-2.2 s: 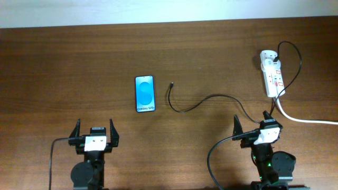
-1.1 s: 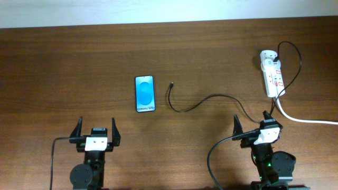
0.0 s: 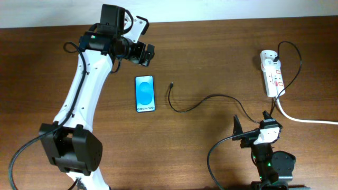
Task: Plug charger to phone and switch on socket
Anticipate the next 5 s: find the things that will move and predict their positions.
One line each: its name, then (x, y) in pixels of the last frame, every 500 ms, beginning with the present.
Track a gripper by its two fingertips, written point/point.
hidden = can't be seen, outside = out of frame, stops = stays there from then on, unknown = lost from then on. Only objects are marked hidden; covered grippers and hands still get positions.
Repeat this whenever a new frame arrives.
blue-screen Galaxy phone: (145, 94) (145, 94) (145, 94) (145, 94) (146, 83) (147, 65) (146, 60) (150, 67) (158, 66) (157, 66) (153, 73)
robot's left gripper: (129, 46)/(152, 55) (125, 53)/(150, 56) (132, 86)/(155, 85) (134, 96)/(154, 96) (136, 96)/(153, 95) (139, 59)/(157, 58) (139, 62)/(155, 55) (140, 74)/(156, 63) (159, 74)/(170, 57) (159, 72)/(163, 51) (146, 84)/(155, 69)
robot's right gripper: (236, 116)/(263, 112) (236, 116)/(263, 112) (236, 116)/(263, 112) (236, 116)/(263, 112) (236, 116)/(263, 112) (236, 116)/(263, 112) (233, 109)/(258, 107) (217, 97)/(236, 98) (218, 94)/(235, 97) (218, 94)/(235, 97) (210, 86)/(226, 92)

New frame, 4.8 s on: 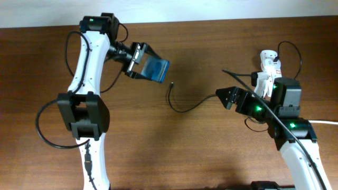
blue-screen Galaxy phone: (153, 68) (154, 79) (162, 81) (166, 83) (170, 84) (174, 79) (195, 74) (215, 48) (203, 41) (199, 41) (191, 41)
robot's left gripper: (152, 78)/(159, 60) (149, 87)/(159, 72) (160, 91)/(171, 76) (167, 94)/(179, 79) (168, 93)/(180, 79) (168, 88)/(180, 72) (168, 80)/(185, 65) (189, 48)/(199, 34) (192, 39)/(198, 26) (195, 35)/(199, 30) (196, 33)/(196, 32)
robot's right gripper: (218, 91)/(234, 96) (182, 83)/(191, 88) (176, 83)/(181, 87) (175, 87)/(177, 88) (176, 87)/(176, 87) (177, 82)/(177, 82) (188, 79)/(188, 79) (230, 50)/(230, 51) (198, 46)/(198, 46) (197, 46)/(197, 46) (196, 43)/(195, 48)

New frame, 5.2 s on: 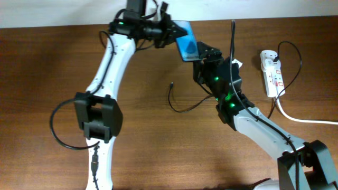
blue-screen Galaxy phone: (187, 41) (150, 46) (130, 48) (126, 47) (122, 47) (126, 49) (145, 48) (161, 45) (168, 43) (172, 45) (175, 46)
black charger cable: (238, 101) (238, 101) (238, 101) (238, 101) (238, 101) (239, 100) (246, 97) (242, 95) stops
robot's left gripper: (187, 34)/(187, 33) (148, 48)/(149, 47) (125, 37)/(126, 37) (123, 38)/(123, 37) (123, 39)/(123, 38) (123, 41)/(123, 41) (151, 39)/(151, 39) (162, 33)/(162, 33) (174, 35)/(174, 34) (176, 36)/(177, 36) (178, 37)/(178, 36)
robot's right gripper: (198, 43)/(195, 56) (209, 83)/(224, 97) (186, 67)/(206, 71) (169, 84)/(175, 86) (167, 86)/(172, 89) (169, 86)/(170, 86) (204, 74)/(204, 74) (176, 92)/(176, 92) (172, 86)/(172, 86) stops

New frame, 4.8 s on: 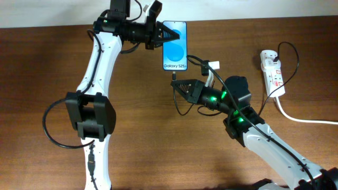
blue-screen Galaxy phone: (175, 46) (175, 46) (175, 46) (176, 46) (177, 47) (178, 47) (171, 59) (165, 70) (158, 80) (157, 87) (156, 88)
black charger cable: (241, 94) (241, 94) (241, 94) (241, 93) (241, 93) (241, 93) (237, 98) (233, 104) (230, 107) stops
robot's left gripper: (178, 37)/(178, 36) (178, 37)/(178, 36) (178, 37)/(178, 36) (181, 37)/(181, 37) (182, 38)/(182, 38) (182, 38)/(182, 38) (177, 37)/(177, 36) (171, 63)/(171, 62) (161, 74)/(161, 74) (160, 81)/(160, 81) (155, 84)/(162, 81)
robot's right gripper: (172, 84)/(172, 84) (173, 84)/(173, 84) (174, 83)/(174, 83) (174, 82)/(174, 82) (177, 82)/(177, 82) (176, 82)/(178, 82) (177, 80)/(181, 81) (187, 83)/(193, 86) (192, 87)/(199, 91) stops

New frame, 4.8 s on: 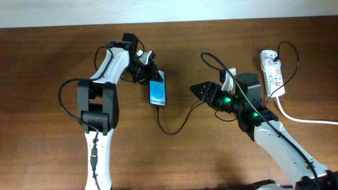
robot's left gripper: (157, 83)/(162, 81) (131, 81)/(142, 78) (113, 41)/(132, 39) (108, 39)/(133, 37) stops
robot's right gripper: (192, 87)/(200, 92) (190, 87)/(202, 94) (251, 66)/(270, 77) (332, 66)/outside (316, 67)/(331, 83) (293, 70)/(308, 85) (286, 64)/(301, 78) (283, 66)/(300, 79) (281, 68)/(299, 81) (282, 67)/(299, 80) (284, 67)/(302, 79)

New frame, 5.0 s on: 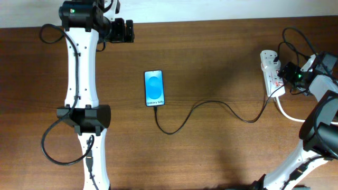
robot's right gripper: (284, 67)/(302, 79) (284, 67)/(302, 79) (282, 67)/(301, 79) (281, 68)/(299, 80) outside (303, 56)/(333, 68) (282, 91)/(311, 100) (278, 91)/(314, 97) (257, 103)/(284, 108) (241, 113)/(269, 113) (240, 114)/(268, 113)

